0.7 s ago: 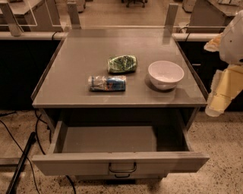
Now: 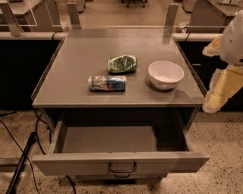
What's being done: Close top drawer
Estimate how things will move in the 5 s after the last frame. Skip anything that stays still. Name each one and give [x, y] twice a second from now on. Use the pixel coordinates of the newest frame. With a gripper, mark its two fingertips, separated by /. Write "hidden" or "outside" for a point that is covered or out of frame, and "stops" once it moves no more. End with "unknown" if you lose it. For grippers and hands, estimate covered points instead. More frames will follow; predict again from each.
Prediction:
yellow two-finger gripper: [208, 110]/[204, 52] [217, 111]/[215, 80] [227, 111]/[226, 107] [229, 124]/[228, 121] [226, 141]/[224, 137] [219, 163]/[218, 159] [214, 192]/[213, 189] [210, 192]/[209, 189] [205, 192]/[205, 189] [201, 191]/[202, 188] [200, 189]/[201, 186]

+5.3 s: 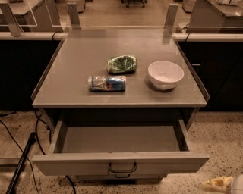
gray drawer with metal handle: [121, 147] [121, 147] [121, 147] [121, 146] [121, 144] [120, 142] [120, 138] [120, 134] [120, 130] stops
yellow two-finger gripper: [200, 188]/[200, 185] [189, 181]/[190, 178] [179, 174]/[179, 170] [170, 168]/[171, 164] [165, 163]/[166, 159] [160, 158]/[160, 155] [155, 152]/[155, 149] [151, 144]/[152, 141] [146, 137]/[147, 134] [145, 136]/[146, 133] [148, 145]/[149, 141]

